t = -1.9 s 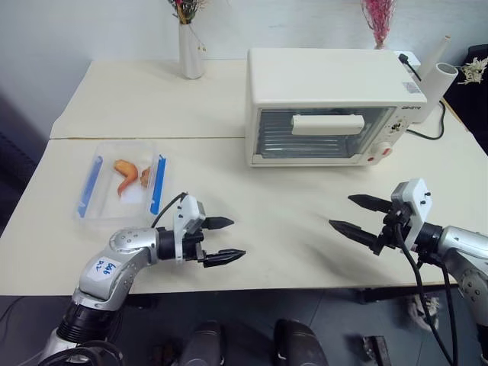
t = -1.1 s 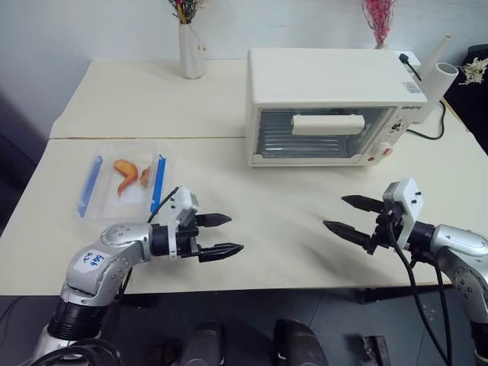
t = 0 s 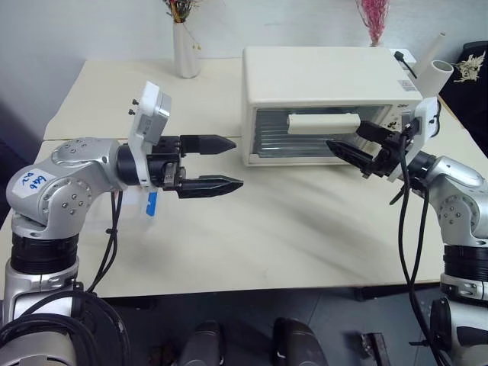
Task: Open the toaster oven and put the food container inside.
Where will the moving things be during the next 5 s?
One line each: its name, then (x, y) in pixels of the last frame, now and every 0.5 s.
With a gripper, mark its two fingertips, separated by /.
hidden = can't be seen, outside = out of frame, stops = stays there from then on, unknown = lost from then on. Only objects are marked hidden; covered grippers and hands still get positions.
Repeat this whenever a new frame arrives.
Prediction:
glass toaster oven door with white handle: (316, 133) (313, 149) (313, 153) (318, 164) (309, 193) (305, 196) (310, 197) (314, 198) (313, 198) (313, 198) (304, 196)
clear food container with blue clips: (118, 186) (113, 188) (113, 188) (120, 184) (120, 185) (119, 185) (124, 182) (130, 180) (130, 180) (138, 181) (136, 196)
left gripper: (236, 146)/(244, 182) (240, 117)/(252, 149) (255, 116)/(255, 120) (264, 146)/(264, 150) (269, 197)/(270, 201) (260, 194)/(261, 197) (169, 130)/(203, 149) (98, 196)/(101, 206) (117, 194)/(121, 205) (125, 205)/(127, 209) (108, 207)/(105, 210)
right gripper: (351, 124)/(326, 142) (343, 155)/(319, 175) (341, 160)/(317, 180) (354, 172)/(329, 191) (396, 188)/(372, 215) (376, 164)/(355, 197) (332, 160)/(323, 194) (315, 151)/(310, 185) (315, 160)/(310, 194) (324, 157)/(315, 191) (334, 156)/(322, 188)

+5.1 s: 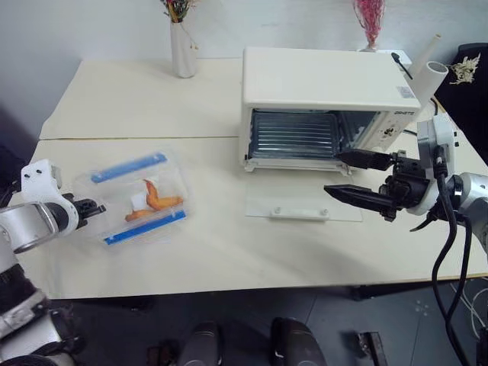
glass toaster oven door with white handle: (302, 195) (307, 197) (307, 197) (312, 198) (318, 200) (320, 200) (318, 199) (314, 198) (312, 197) (310, 196) (307, 195)
clear food container with blue clips: (135, 199) (176, 181) (244, 186) (295, 189) (311, 188) (312, 194) (312, 194) (308, 193) (307, 187) (312, 168) (313, 148)
left gripper: (104, 207)/(100, 210) (141, 172)/(137, 177) (210, 161)/(204, 166) (258, 165)/(253, 171) (276, 163)/(272, 168) (285, 152)/(282, 157) (277, 153)/(275, 159) (246, 183)/(245, 187) (236, 202)/(236, 205) (259, 187)/(259, 190) (276, 166)/(276, 169)
right gripper: (335, 156)/(323, 188) (364, 175)/(352, 201) (390, 188)/(370, 212) (399, 193)/(375, 216) (406, 192)/(380, 215) (407, 188)/(382, 209) (388, 195)/(368, 213) (347, 221)/(339, 230) (318, 237)/(317, 240) (324, 209)/(323, 212) (329, 178)/(328, 181)

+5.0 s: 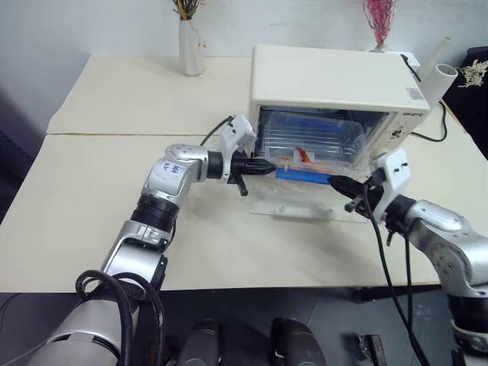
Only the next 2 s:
glass toaster oven door with white handle: (307, 195) (306, 195) (308, 194) (309, 183) (315, 163)
clear food container with blue clips: (313, 148) (310, 135) stops
left gripper: (276, 166)/(276, 169) (275, 142)/(275, 145) (232, 146)/(234, 167) (218, 148)/(217, 182) (210, 146)/(210, 181)
right gripper: (329, 178)/(328, 181) (324, 147)/(323, 150) (346, 214)/(346, 217) (360, 210)/(360, 214) (368, 169)/(367, 172)

